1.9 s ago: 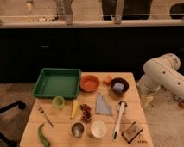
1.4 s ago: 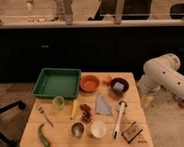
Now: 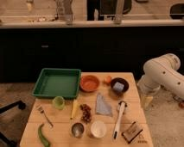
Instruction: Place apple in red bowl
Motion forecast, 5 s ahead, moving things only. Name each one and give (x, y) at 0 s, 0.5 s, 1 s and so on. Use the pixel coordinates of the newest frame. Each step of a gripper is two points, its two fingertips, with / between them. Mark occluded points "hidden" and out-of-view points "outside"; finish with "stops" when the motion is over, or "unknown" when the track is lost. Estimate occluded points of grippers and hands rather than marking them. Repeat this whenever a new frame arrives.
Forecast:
robot's right gripper: (143, 107)/(137, 86) (143, 107)/(137, 86) (141, 107)/(135, 87) (136, 107)/(129, 87) (131, 106)/(124, 86) (126, 104)/(120, 85) (122, 100)/(117, 83) (119, 98)/(114, 81) (119, 98)/(114, 81) (116, 96)/(111, 80) (109, 90)/(105, 75)

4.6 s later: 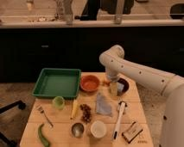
robot's right gripper: (114, 95)/(110, 79) (109, 89)/(106, 75) (107, 88)/(107, 74) (106, 87)/(107, 74) (104, 87)/(106, 74) (103, 84)/(106, 71) (102, 85)/(107, 73) (103, 85)/(108, 75) (104, 86)/(108, 76) (106, 87)/(109, 77) (106, 88)/(109, 78)

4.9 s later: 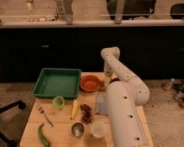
red-orange apple: (108, 80) (108, 80) (108, 80) (108, 78) (109, 76) (109, 76) (108, 75) (107, 75) (102, 74) (101, 75) (101, 76)
robot's right gripper: (106, 88)/(109, 78) (106, 87)/(108, 81) (106, 83)/(107, 83) (107, 82)/(107, 81) (108, 80)/(108, 79) (107, 78)/(107, 77) (107, 77)/(107, 76) (106, 77)/(106, 76) (101, 77)/(101, 76) (99, 78)/(99, 77) (98, 79)/(98, 78)

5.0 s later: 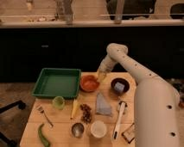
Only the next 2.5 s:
red-orange apple: (101, 76) (98, 77) (98, 77) (92, 81) stops
robot's right gripper: (98, 79)/(98, 78) (96, 79)/(96, 78) (96, 79)/(96, 79) (91, 83)/(90, 83) stops

